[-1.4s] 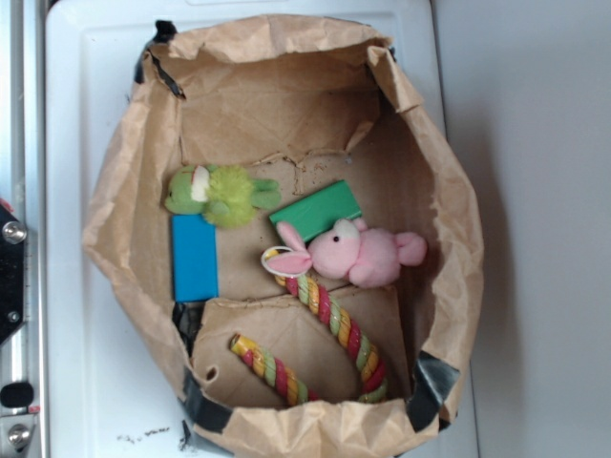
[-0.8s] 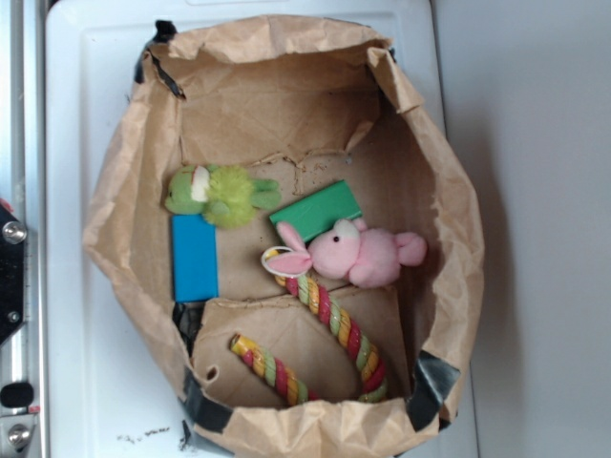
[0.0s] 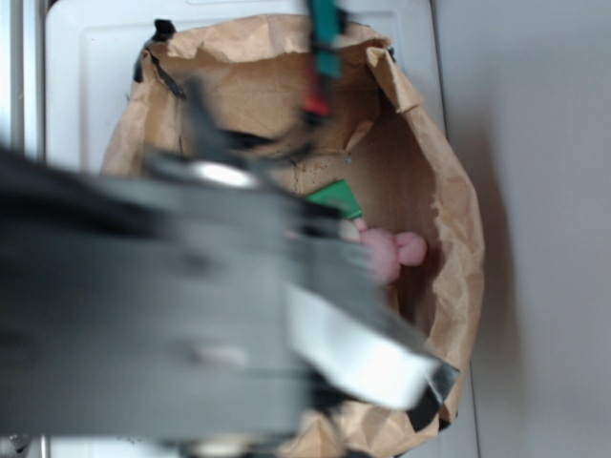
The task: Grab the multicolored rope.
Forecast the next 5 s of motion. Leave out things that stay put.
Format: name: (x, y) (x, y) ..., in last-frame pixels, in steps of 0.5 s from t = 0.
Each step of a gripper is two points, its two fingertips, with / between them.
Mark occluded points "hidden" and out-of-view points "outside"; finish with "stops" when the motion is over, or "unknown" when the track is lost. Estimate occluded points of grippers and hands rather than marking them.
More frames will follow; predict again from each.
black robot gripper: (263, 439)/(310, 320) (290, 347)/(340, 216) (296, 332)/(347, 198) (293, 323)/(345, 198) (290, 314)/(343, 198) (292, 329)/(345, 224) (298, 361)/(351, 265) (288, 370)/(340, 272) (279, 380)/(328, 279) (266, 383)/(319, 283) (275, 382)/(327, 284)

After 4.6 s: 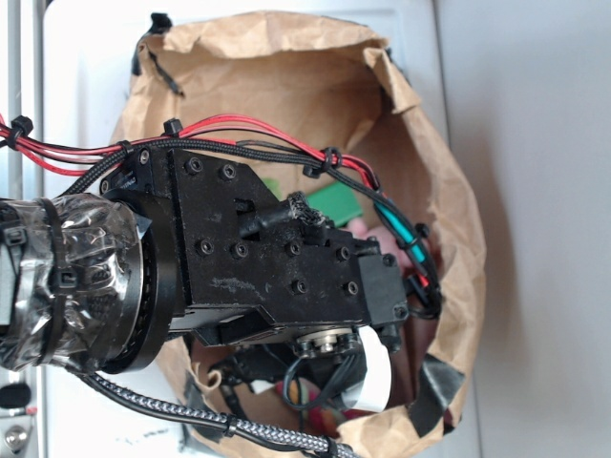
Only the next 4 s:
multicolored twisted rope: (327, 342) (327, 342) (327, 342) (328, 343) (331, 343) (332, 343) (334, 342) (339, 324) (342, 315)
black robot gripper: (264, 384)/(317, 284) (279, 382)/(331, 286) (301, 385)/(354, 294) (321, 377)/(361, 311) (336, 355)/(353, 330) (333, 352)/(351, 328) (329, 340)/(347, 315) (337, 296)/(353, 270) (329, 286)/(342, 258)

